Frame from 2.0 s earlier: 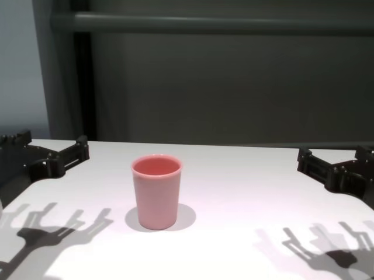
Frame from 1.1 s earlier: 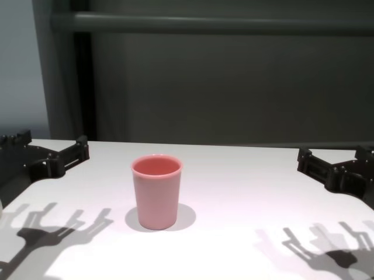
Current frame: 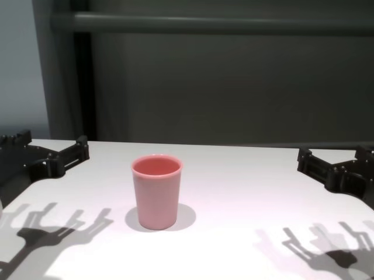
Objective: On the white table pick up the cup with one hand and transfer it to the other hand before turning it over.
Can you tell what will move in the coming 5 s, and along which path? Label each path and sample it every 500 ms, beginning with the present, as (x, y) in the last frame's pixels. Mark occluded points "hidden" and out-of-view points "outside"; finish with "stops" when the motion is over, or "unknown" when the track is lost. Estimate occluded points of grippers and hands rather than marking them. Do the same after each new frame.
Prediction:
robot's left gripper: (57, 140) (57, 140) (54, 132) (41, 112) (58, 100) (103, 114) (131, 139) (143, 163) (145, 171) (149, 184) (146, 195)

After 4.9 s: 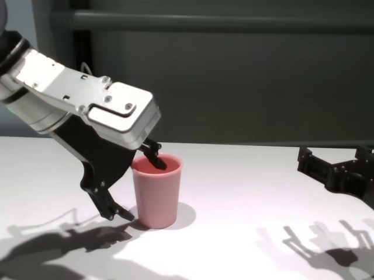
pink plastic cup: (157, 191) (157, 191) (154, 190) (158, 175) (168, 151) (178, 126) (195, 96) (214, 64) (232, 33) (243, 14) (250, 5)
robot's left gripper: (146, 193) (146, 196) (144, 202) (141, 203) (148, 191) (168, 154) (192, 111) (215, 87) (232, 44) (244, 20) (254, 9)

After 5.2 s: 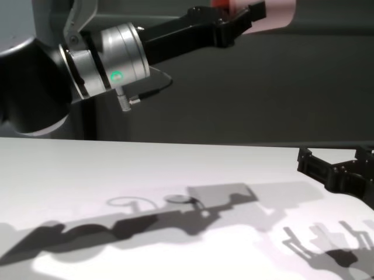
robot's right gripper: (336, 156) (336, 156) (336, 157) (322, 128) (334, 94) (334, 74) (323, 59) (320, 40) (317, 25) (302, 13) (294, 11)

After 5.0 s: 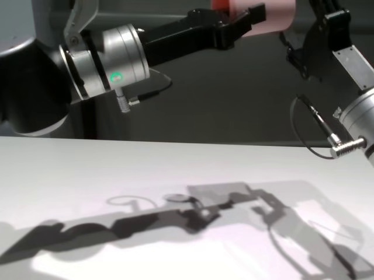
robot's right gripper: (294, 11) (289, 10) (284, 8) (279, 6) (274, 5) stops

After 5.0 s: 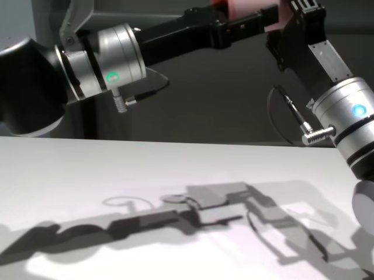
robot's left gripper: (256, 10) (251, 9) (245, 19) (225, 26) (208, 29) (178, 24) (136, 44) (101, 66) (78, 77) (80, 96) (81, 113)

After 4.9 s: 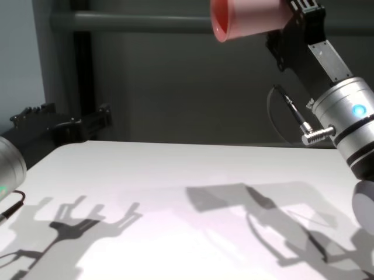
pink plastic cup: (252, 5) (252, 5) (252, 5) (252, 5) (252, 5) (256, 6) (252, 13) (236, 42) (225, 56) (212, 75) (199, 94)
robot's left gripper: (81, 110) (81, 122) stops
robot's right gripper: (273, 4) (273, 4) (273, 4) (273, 4) (273, 4) outside (273, 3) (256, 23) (244, 37) (227, 54) (208, 75)

